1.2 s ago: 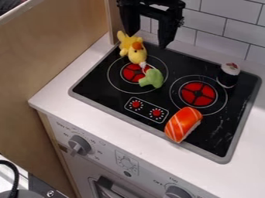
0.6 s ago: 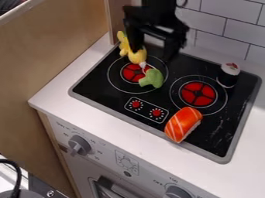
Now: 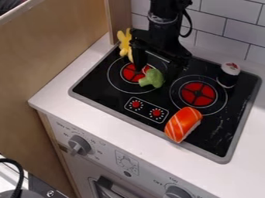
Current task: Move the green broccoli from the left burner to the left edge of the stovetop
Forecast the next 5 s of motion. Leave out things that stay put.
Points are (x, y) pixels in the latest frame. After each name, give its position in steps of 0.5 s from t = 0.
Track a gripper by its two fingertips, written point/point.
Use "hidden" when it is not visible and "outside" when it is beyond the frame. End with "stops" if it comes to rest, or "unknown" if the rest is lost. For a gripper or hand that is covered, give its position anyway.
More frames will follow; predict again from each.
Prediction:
green toy broccoli: (152, 79) (150, 79) (145, 80) (134, 76) (120, 67) (95, 75) (95, 85) (98, 86) stops
black robot gripper: (139, 71)/(169, 83) (141, 79)/(162, 89) (137, 80)/(157, 89) (128, 76)/(146, 84) (113, 67)/(132, 75) (89, 75)/(106, 84) (89, 84)/(105, 94) (88, 84)/(110, 98) (98, 78)/(124, 91) (111, 69)/(141, 82) (124, 61)/(158, 72)

